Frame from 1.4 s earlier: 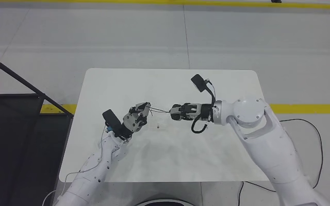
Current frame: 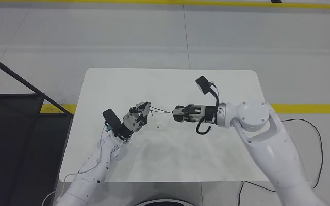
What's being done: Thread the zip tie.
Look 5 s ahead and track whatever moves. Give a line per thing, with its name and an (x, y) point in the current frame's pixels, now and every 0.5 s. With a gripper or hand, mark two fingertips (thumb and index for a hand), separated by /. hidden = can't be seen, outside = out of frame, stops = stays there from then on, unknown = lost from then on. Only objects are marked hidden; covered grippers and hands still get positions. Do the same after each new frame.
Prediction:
black zip tie: (163, 111) (163, 110) (163, 109) (163, 108) (163, 108) (163, 108) (162, 108) (162, 106) (162, 103) (161, 101) (159, 100)
hand on the right: (172, 112)/(174, 114) (172, 111)/(173, 113) (171, 110)/(173, 112) (171, 109)/(173, 111) (171, 109)/(172, 111) (171, 109)/(172, 111) (169, 108)/(171, 110) (169, 106)/(170, 108) (169, 103)/(170, 105) (168, 101)/(169, 103) (167, 102)/(168, 104)
robot's right gripper: (172, 112)/(173, 112) (171, 110)/(171, 110) (171, 109)/(172, 109) (171, 109)/(171, 109) (172, 110)/(172, 110) (171, 109)/(171, 109) (170, 108)/(170, 109) (169, 106)/(169, 106) (169, 103)/(169, 103) (168, 100)/(168, 101) (166, 102)/(166, 102)

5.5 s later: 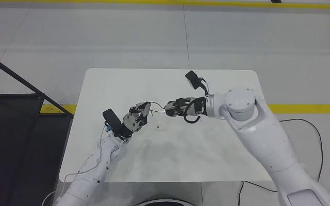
black zip tie: (159, 105) (159, 107) (159, 110) (159, 105) (159, 100) (158, 97) (158, 105) (158, 108) (158, 108) (162, 107) (167, 110)
hand on the right: (164, 108)/(166, 110) (164, 108)/(165, 111) (163, 109)/(165, 111) (165, 103)/(166, 105) (167, 99)/(168, 102) (165, 100)/(166, 103) (163, 106)/(165, 108) (163, 109)/(165, 111) (163, 108)/(165, 110) (172, 109)/(173, 111) (177, 111)/(178, 113)
robot's right gripper: (165, 107)/(165, 107) (164, 109)/(164, 110) (164, 109)/(164, 109) (165, 102)/(165, 103) (168, 97)/(168, 97) (165, 100)/(165, 100) (163, 106)/(163, 106) (164, 110)/(164, 110) (164, 108)/(164, 108) (173, 109)/(173, 109) (178, 112)/(178, 112)

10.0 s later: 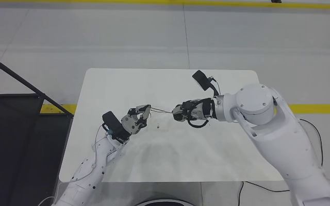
hand on the right: (172, 112)/(174, 114) (173, 111)/(174, 113) (173, 111)/(175, 113) (173, 111)/(175, 113) (173, 111)/(175, 113) (173, 111)/(174, 113) (173, 111)/(174, 113) (173, 111)/(174, 113) (172, 110)/(173, 112) (170, 108)/(171, 110) (168, 106)/(170, 108)
robot's right gripper: (173, 111)/(173, 112) (173, 111)/(174, 111) (174, 111)/(174, 111) (173, 112)/(173, 112) (173, 110)/(174, 111) (173, 111)/(173, 111) (173, 111)/(173, 111) (173, 111)/(173, 111) (173, 110)/(173, 111) (171, 109)/(171, 109) (169, 106)/(169, 106)

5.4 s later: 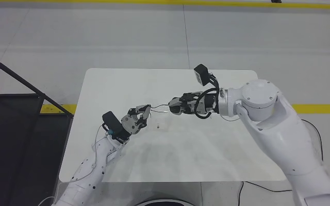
black zip tie: (161, 105) (159, 97) (158, 98) (160, 101) (161, 104) (162, 105) stops
hand on the right: (168, 104)/(170, 106) (167, 99)/(168, 101) (166, 99)/(167, 101) (168, 102)/(170, 104) (171, 106)/(172, 108) (172, 108)/(174, 110) stops
robot's right gripper: (169, 104)/(169, 104) (167, 98)/(167, 99) (167, 99)/(167, 99) (172, 103)/(172, 103) (174, 107)/(174, 107) (172, 107)/(173, 108) (172, 108)/(172, 108) (171, 109)/(171, 110) (169, 109)/(170, 109) (171, 110)/(171, 110) (174, 110)/(174, 110)

